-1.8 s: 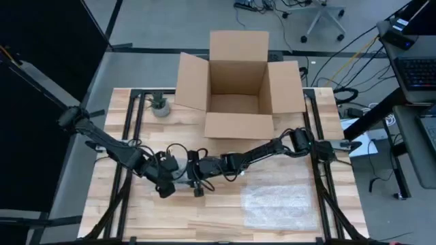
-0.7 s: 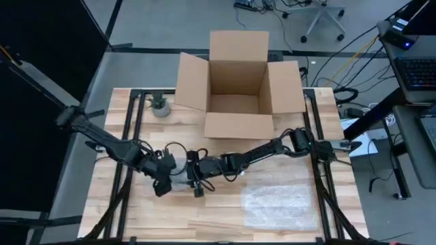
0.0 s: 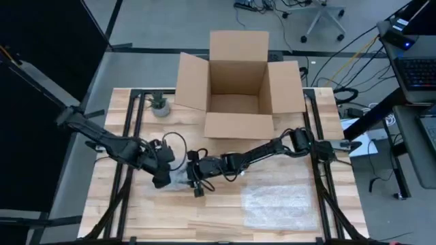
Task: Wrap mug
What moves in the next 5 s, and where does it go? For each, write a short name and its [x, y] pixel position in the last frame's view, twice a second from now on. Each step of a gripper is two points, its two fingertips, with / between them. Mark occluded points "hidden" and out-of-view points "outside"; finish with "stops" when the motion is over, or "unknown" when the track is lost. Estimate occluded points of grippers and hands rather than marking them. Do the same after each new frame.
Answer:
left gripper: [170, 163]/[168, 177] [174, 170]/[172, 178] [174, 171]/[172, 178] [174, 171]/[172, 178] [174, 171]/[172, 178] [174, 171]/[172, 178] [174, 171]/[172, 178] [174, 172]/[172, 179] [175, 169]/[174, 176] [174, 160]/[175, 168] [173, 162]/[173, 171]
right gripper: [176, 170]/[176, 182] [176, 170]/[176, 182] [183, 169]/[184, 180] [189, 169]/[191, 181] [191, 171]/[192, 182] [184, 173]/[186, 183] [176, 175]/[178, 184] stops

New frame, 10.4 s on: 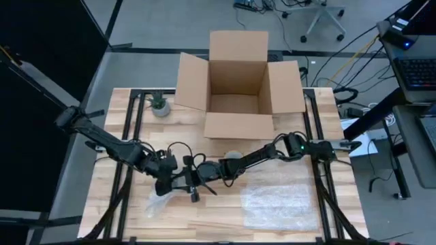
left gripper: [171, 172]/[170, 180] [170, 171]/[168, 180] [170, 169]/[168, 177] [172, 172]/[171, 179] [173, 174]/[172, 180] [172, 173]/[171, 180] [169, 172]/[169, 180] [173, 177]/[172, 186] [181, 183]/[180, 191] [178, 178]/[176, 189] [154, 171]/[150, 186]

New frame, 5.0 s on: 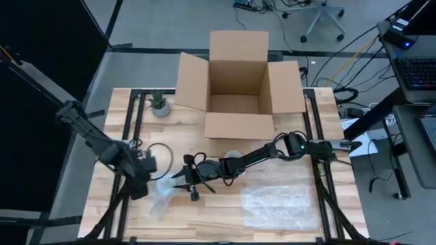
white mug: [170, 182] [170, 182] [170, 182] [170, 182] [170, 182] [170, 182] [170, 181] [169, 179] [167, 176] [167, 145] [183, 96]
bubble wrap sheet: [167, 189] [167, 188] [167, 188] [167, 188] [167, 188] [167, 186] [169, 183] [170, 178] [171, 173] [174, 140] [191, 90]
left gripper: [154, 171]/[150, 186] [158, 177]/[157, 190] [162, 183]/[165, 194] [164, 185]/[170, 195] [162, 181]/[170, 192] [160, 176]/[171, 192] [164, 174]/[173, 191] [165, 171]/[172, 189] [165, 168]/[171, 188] [169, 137]/[178, 156] [188, 89]/[200, 105]
right gripper: [171, 178]/[172, 186] [171, 178]/[172, 186] [171, 178]/[172, 186] [171, 178]/[172, 186] [171, 178]/[172, 186] [171, 178]/[172, 186] [177, 181]/[178, 190] [191, 189]/[193, 199] [206, 196]/[209, 209] [222, 197]/[223, 209] [237, 195]/[236, 204]

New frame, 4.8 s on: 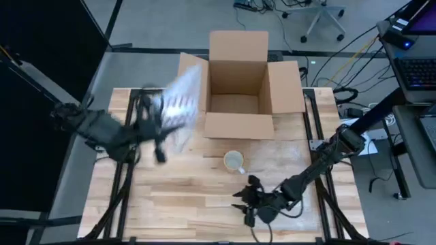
white mug: [167, 114] [214, 75] [234, 76] [234, 87] hidden hidden hidden [227, 110] stops
bubble wrap sheet: [177, 109] [218, 69] [238, 71] [239, 83] [237, 95] [235, 107] [233, 108] stops
left gripper: [173, 107]/[186, 125] [220, 68]/[226, 83] [237, 71]/[238, 86] [238, 82]/[236, 97] [237, 93]/[235, 108] [236, 104]/[234, 118] [237, 101]/[234, 117] [237, 98]/[235, 117] [232, 84]/[229, 105] [217, 88]/[214, 111] [200, 121]/[199, 141]
right gripper: [232, 195]/[231, 205] [245, 196]/[243, 205] [255, 200]/[252, 208] [257, 201]/[255, 209] [258, 200]/[255, 209] [258, 200]/[255, 208] [258, 200]/[255, 208] [258, 200]/[255, 208] [258, 199]/[255, 208] [257, 198]/[254, 206] [255, 187]/[253, 198]

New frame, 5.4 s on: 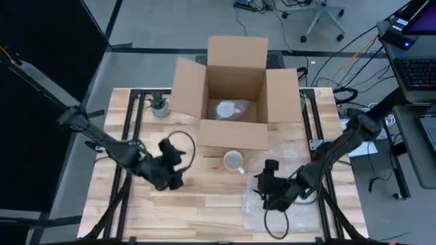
white mug with yellow rim: [234, 161] [234, 161] hidden hidden hidden hidden hidden hidden hidden hidden [286, 180]
left gripper: [186, 152]/[188, 169] [200, 162]/[204, 176] [202, 161]/[207, 174] [206, 161]/[211, 173] [211, 161]/[215, 174] [211, 161]/[215, 174] [212, 162]/[216, 175] [212, 163]/[216, 175] [214, 166]/[218, 178] [216, 170]/[219, 183] [217, 172]/[220, 185]
right gripper: [253, 176]/[253, 191] [233, 163]/[232, 175] [234, 164]/[236, 171] [262, 173]/[264, 179] [279, 176]/[282, 181] [280, 177]/[283, 183] [280, 178]/[285, 185] [281, 179]/[286, 186] [286, 182]/[290, 190] [295, 185]/[296, 195] [300, 186]/[300, 198]

